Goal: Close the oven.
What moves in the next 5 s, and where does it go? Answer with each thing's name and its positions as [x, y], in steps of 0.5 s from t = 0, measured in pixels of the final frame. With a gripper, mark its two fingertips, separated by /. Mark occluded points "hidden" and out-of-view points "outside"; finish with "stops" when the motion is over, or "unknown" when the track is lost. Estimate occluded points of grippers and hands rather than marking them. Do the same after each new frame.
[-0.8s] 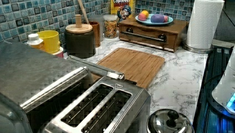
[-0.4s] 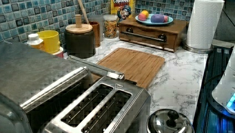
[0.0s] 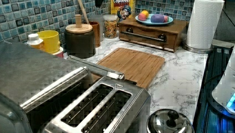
glass oven door with metal handle: [92, 75] [92, 75] [92, 75] [92, 75] [92, 75] [92, 75] [92, 75] [92, 75] [92, 75] [91, 73] [90, 70]
black robot gripper: [97, 7]/[99, 7] [101, 24]/[103, 24] [104, 40]/[107, 41] [103, 54]/[106, 55] [104, 64]/[108, 66] [105, 71]/[108, 72] [103, 70]/[106, 71] [99, 70]/[103, 71] [97, 72]/[100, 73] [95, 70]/[98, 71] [93, 65]/[96, 67]

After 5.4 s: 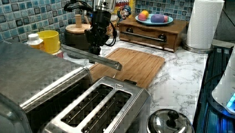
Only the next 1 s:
black robot gripper: [91, 62]/[94, 63] [88, 59]/[91, 60] [87, 57]/[90, 58]

